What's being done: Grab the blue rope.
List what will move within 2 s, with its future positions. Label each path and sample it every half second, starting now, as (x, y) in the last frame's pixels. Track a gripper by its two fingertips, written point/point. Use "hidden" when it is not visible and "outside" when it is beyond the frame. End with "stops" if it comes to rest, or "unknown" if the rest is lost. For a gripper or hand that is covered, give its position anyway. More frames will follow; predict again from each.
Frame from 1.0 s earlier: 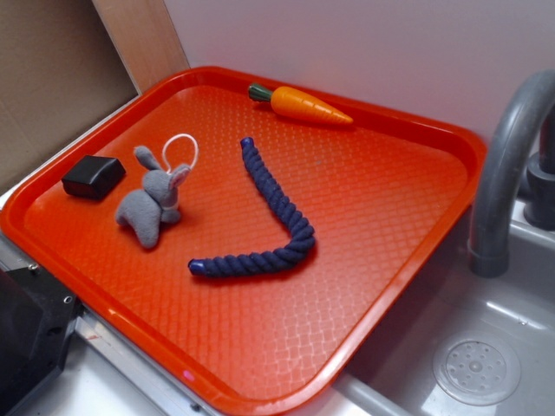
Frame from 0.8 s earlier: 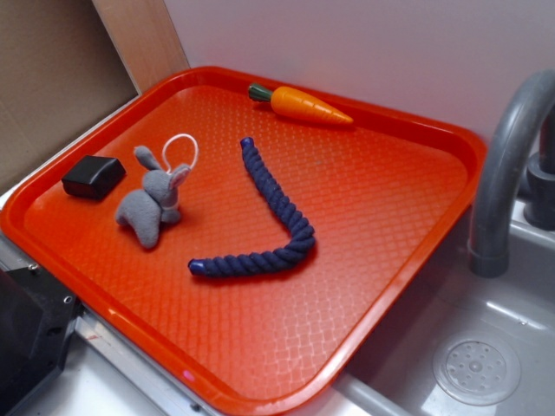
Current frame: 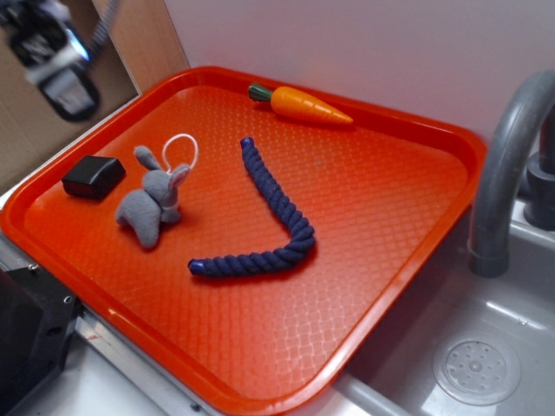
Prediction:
robot's right gripper: (90, 69)/(100, 102) (197, 151)/(203, 200) (234, 216)/(240, 271) (251, 246)/(253, 301) (253, 256)/(253, 288)

